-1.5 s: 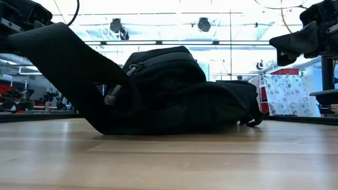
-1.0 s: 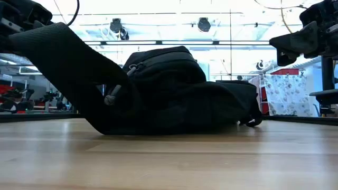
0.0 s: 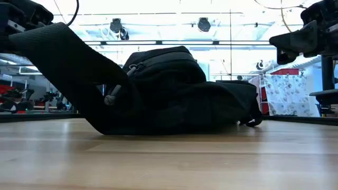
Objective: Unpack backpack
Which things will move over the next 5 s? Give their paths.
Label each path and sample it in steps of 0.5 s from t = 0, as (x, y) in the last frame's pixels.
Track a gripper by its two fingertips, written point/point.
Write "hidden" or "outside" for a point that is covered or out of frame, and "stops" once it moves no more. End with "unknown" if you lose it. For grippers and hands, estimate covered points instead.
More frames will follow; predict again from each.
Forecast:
left gripper: (59, 43)/(69, 45) (55, 42)/(72, 46) (51, 41)/(75, 48) (48, 40)/(78, 49) (21, 34)/(70, 28) (0, 30)/(63, 12) outside outside outside outside outside
right gripper: (270, 40)/(271, 42) outside outside outside outside (223, 24)/(221, 22) (217, 43)/(214, 42) (220, 42)/(218, 41) (227, 45)/(225, 44) (232, 41)/(230, 39) (236, 19)/(233, 17)

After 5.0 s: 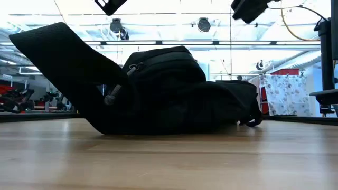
left gripper: outside outside (132, 54)/(136, 52) (112, 65)/(116, 63) (92, 77)/(97, 74) (105, 83)/(111, 78) (117, 92)/(122, 84) (119, 95)/(124, 87) (118, 101)/(123, 96) (129, 105)/(133, 101) (132, 103)/(136, 99)
right gripper: (236, 19)/(233, 17) (208, 28)/(206, 25) (190, 50)/(180, 44) (185, 75)/(170, 67) (180, 71)/(174, 67) (179, 64)/(174, 62) (181, 64)/(177, 62) (184, 67)/(180, 64) (184, 68)/(180, 65) (184, 68)/(180, 65) (181, 62)/(177, 59)

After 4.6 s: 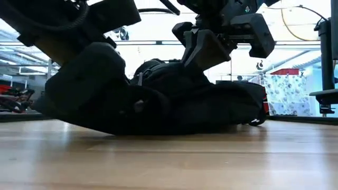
black backpack: (178, 100) (179, 99) (179, 97) (180, 96) (179, 94) (177, 93) (176, 92) (174, 90) (172, 88) stops
left gripper: (132, 106)/(135, 102) (132, 102)/(136, 98) (133, 98)/(136, 94) (135, 91)/(138, 88) (137, 72)/(140, 68) (139, 67)/(143, 61) (141, 62)/(146, 55) (136, 51)/(142, 44) (131, 35)/(136, 29) (133, 28)/(137, 25) (140, 30)/(143, 26)
right gripper: (184, 68)/(180, 65) (181, 60)/(177, 58) (178, 53)/(174, 51) (176, 18)/(173, 15) (165, 24)/(162, 20) (156, 41)/(154, 36) (146, 59)/(145, 53) (140, 55)/(141, 49) (143, 46)/(145, 40) (150, 46)/(150, 36) (142, 52)/(136, 27)

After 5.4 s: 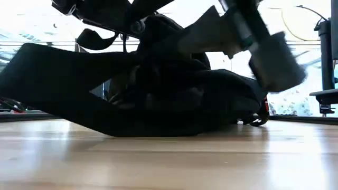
black backpack: (169, 87) (169, 86) (169, 86) (169, 86) (169, 86) (169, 86) (169, 86) (169, 86) (168, 86) (161, 83) (152, 80)
left gripper: (145, 31)/(148, 26) (145, 31)/(148, 26) (145, 31)/(148, 26) (145, 31)/(148, 26) (146, 31)/(149, 27) (146, 31)/(148, 27) (145, 32)/(148, 27) (144, 33)/(147, 28) (142, 39)/(145, 34) (130, 34)/(133, 29) (112, 20)/(116, 15)
right gripper: (136, 56)/(126, 20) (135, 55)/(125, 22) (137, 45)/(127, 12) (133, 44)/(126, 26) (130, 47)/(119, 33) (131, 48)/(121, 32) (132, 49)/(122, 31) (129, 45)/(125, 37) (131, 32)/(129, 26) outside outside

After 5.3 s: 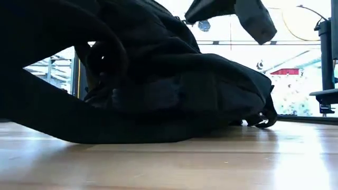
black backpack: (146, 77) (145, 77) (141, 76) (137, 75) (139, 76) (148, 76) (150, 75) (151, 75) (152, 75) (156, 74) (157, 73)
left gripper: (100, 9)/(105, 5) (93, 6)/(98, 3) outside outside outside outside outside outside outside outside outside
right gripper: (190, 23)/(185, 17) (203, 43)/(199, 38) (209, 56)/(205, 52) (210, 62)/(206, 59) (209, 62)/(205, 59) (209, 59)/(205, 57) (205, 54)/(202, 52) (203, 53)/(199, 50) (202, 54)/(199, 51) (203, 57)/(200, 54) outside

